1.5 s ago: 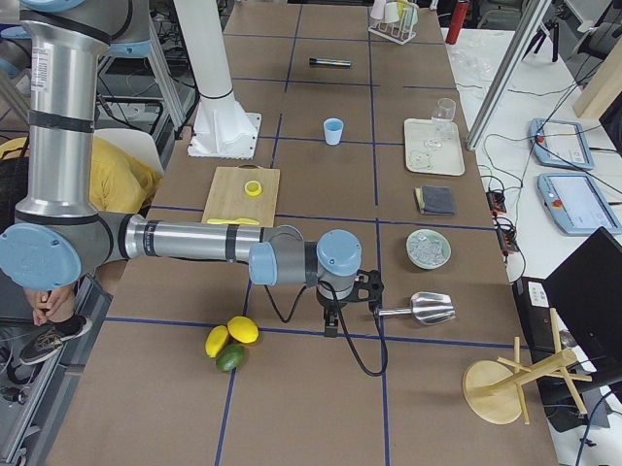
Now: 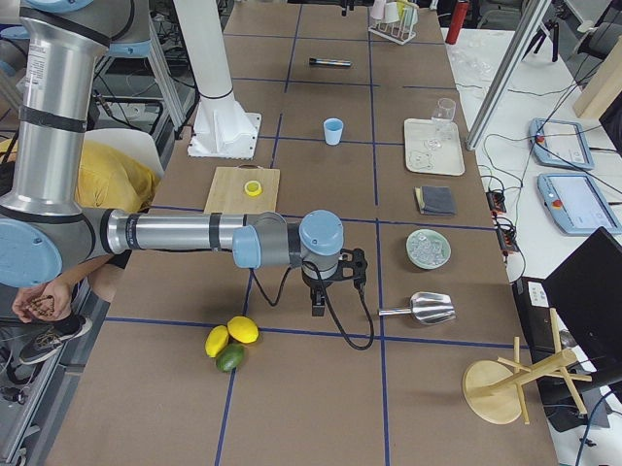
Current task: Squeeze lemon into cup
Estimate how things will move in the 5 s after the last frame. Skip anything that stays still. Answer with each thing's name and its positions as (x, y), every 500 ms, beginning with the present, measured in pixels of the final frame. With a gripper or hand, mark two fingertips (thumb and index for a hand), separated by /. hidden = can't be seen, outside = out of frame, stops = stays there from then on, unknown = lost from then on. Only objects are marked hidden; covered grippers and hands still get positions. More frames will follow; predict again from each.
hand on the left: (32, 310)/(27, 321) (37, 306)/(36, 317) (43, 303)/(44, 313) (48, 299)/(53, 308) (50, 296)/(48, 306) (53, 293)/(47, 304) (57, 291)/(50, 302) stops
hand on the right: (39, 297)/(28, 306) (46, 296)/(36, 304) (53, 295)/(44, 302) (60, 294)/(52, 300) (55, 287)/(47, 299) (52, 263)/(43, 276) (52, 224)/(41, 234) (52, 207)/(40, 215) stops
robot's left gripper: (350, 9)/(343, 15) (343, 35)/(339, 42) (341, 45)/(337, 53) stops
robot's right gripper: (317, 276)/(317, 308) (315, 270)/(315, 303) (312, 261)/(313, 292) (301, 220)/(298, 247) (274, 183)/(268, 206) (260, 172)/(254, 192) (253, 174)/(247, 193) (253, 176)/(246, 195) (256, 177)/(250, 195) stops

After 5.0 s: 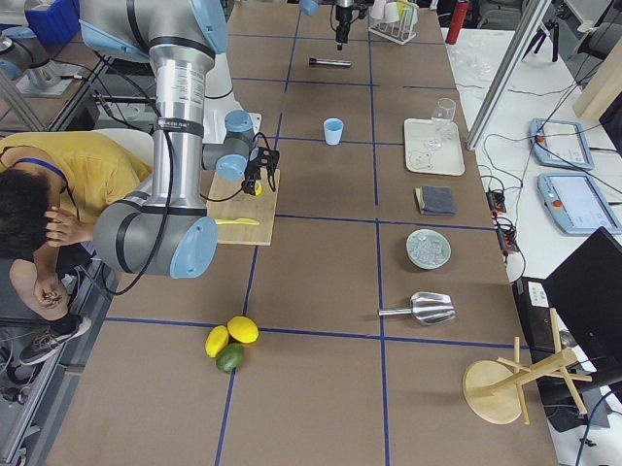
yellow lemon slice: (255, 187) (255, 186) (255, 185) (257, 181) (266, 165) (287, 149) (312, 132) (336, 115) hidden hidden hidden
hand on the left: (58, 291)/(52, 301) (56, 292)/(49, 301) (54, 292)/(47, 301) (51, 293)/(45, 301) (45, 295)/(39, 303) (45, 295)/(39, 303) (46, 294)/(40, 303) stops
hand on the right: (54, 208)/(45, 214) (57, 232)/(52, 239) (59, 257)/(59, 264) (60, 278)/(62, 287) (53, 287)/(54, 301) stops
robot's right gripper: (258, 180)/(253, 194) (257, 180)/(252, 195) (257, 181)/(253, 193) (260, 181)/(257, 190) (265, 167)/(261, 177) (294, 140)/(290, 149) (326, 119)/(323, 128) (337, 113)/(333, 123) (337, 114)/(333, 125) (337, 113)/(332, 126) (334, 113)/(327, 128)

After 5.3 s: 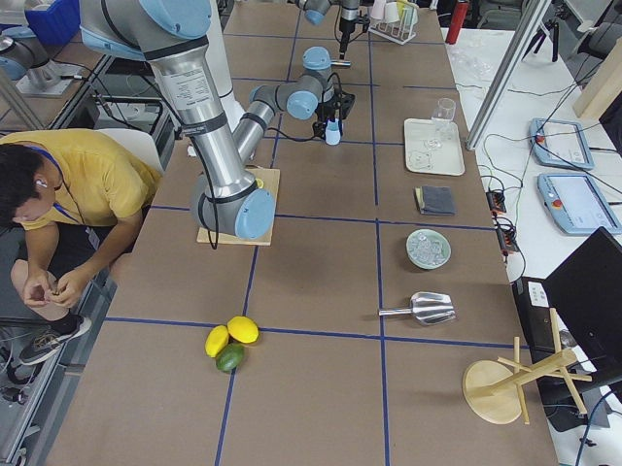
metal muddler with black tip: (330, 63) (330, 63) (330, 63) (330, 63) (334, 61) (340, 58) (345, 60) (347, 71) (349, 81) (351, 91) (350, 98)
hand on the left: (48, 292)/(43, 303) (73, 303)/(69, 315) (94, 299)/(92, 310) (114, 292)/(114, 302) (115, 279)/(116, 288) (104, 264)/(105, 271) (97, 253)/(98, 259) (96, 249)/(96, 256) (95, 245)/(94, 253) stops
hand on the right: (56, 289)/(50, 298) (72, 256)/(76, 265) (83, 255)/(86, 263) (93, 258)/(93, 266) (98, 253)/(96, 261) (101, 243)/(98, 252) stops
robot's left gripper: (343, 49)/(340, 58) (344, 54)/(342, 61) (344, 56)/(342, 64) (343, 59)/(342, 66) (343, 62)/(343, 65) (349, 57)/(348, 59) (360, 54)/(357, 56) (363, 53)/(359, 55) (364, 69)/(361, 72) (362, 74)/(359, 78) (361, 83)/(358, 87)
robot's right gripper: (331, 122)/(323, 138) (330, 126)/(321, 143) (331, 127)/(321, 144) (330, 127)/(321, 144) (330, 126)/(321, 143) (331, 120)/(322, 138) (331, 121)/(322, 139) (331, 133)/(320, 153) (330, 144)/(320, 164) stops

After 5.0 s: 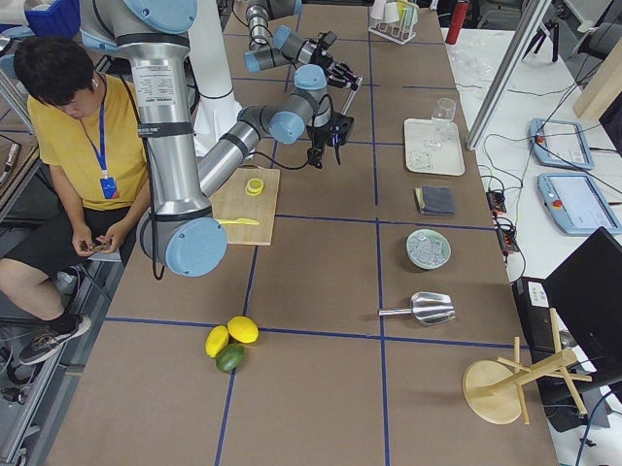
metal muddler with black tip: (350, 99) (346, 104) (343, 110) (339, 115) (339, 115) (340, 108) (343, 94) (342, 82) (341, 70) (341, 64) (340, 61)
hand on the left: (91, 247)/(91, 254) (93, 245)/(92, 253) (94, 244)/(93, 252) (95, 243)/(94, 251) (91, 241)/(92, 249) (90, 241)/(91, 249) (90, 242)/(91, 250) (93, 243)/(92, 250) (97, 243)/(94, 250) (93, 242)/(89, 249) (83, 238)/(80, 246)
robot's left gripper: (360, 84)/(358, 88) (354, 90)/(352, 94) (353, 95)/(351, 99) (349, 102)/(347, 106) (348, 103)/(346, 107) (349, 95)/(345, 99) (352, 77)/(348, 81) (360, 80)/(356, 83) (359, 64)/(357, 67) (353, 67)/(353, 70) (358, 58)/(357, 62)

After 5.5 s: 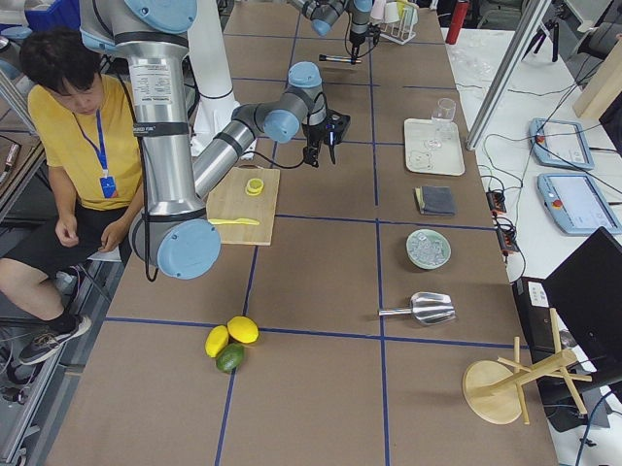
hand on the left: (75, 235)/(72, 244) (55, 171)/(51, 172) (36, 108)/(30, 101) (24, 75)/(18, 65) (23, 76)/(17, 66) outside outside outside outside outside outside
robot's left gripper: (353, 59)/(352, 63) (352, 59)/(352, 63) (351, 60)/(351, 64) (351, 61)/(351, 65) (352, 57)/(351, 66) (362, 42)/(360, 53) (375, 8)/(371, 17) outside outside outside outside
robot's right gripper: (326, 145)/(315, 166) (325, 141)/(315, 162) (325, 141)/(314, 162) (325, 142)/(314, 163) (325, 141)/(314, 162) (323, 146)/(312, 167) (331, 178)/(324, 200) (351, 242)/(351, 270) (352, 280)/(353, 313) (346, 292)/(345, 326) (343, 294)/(343, 329)

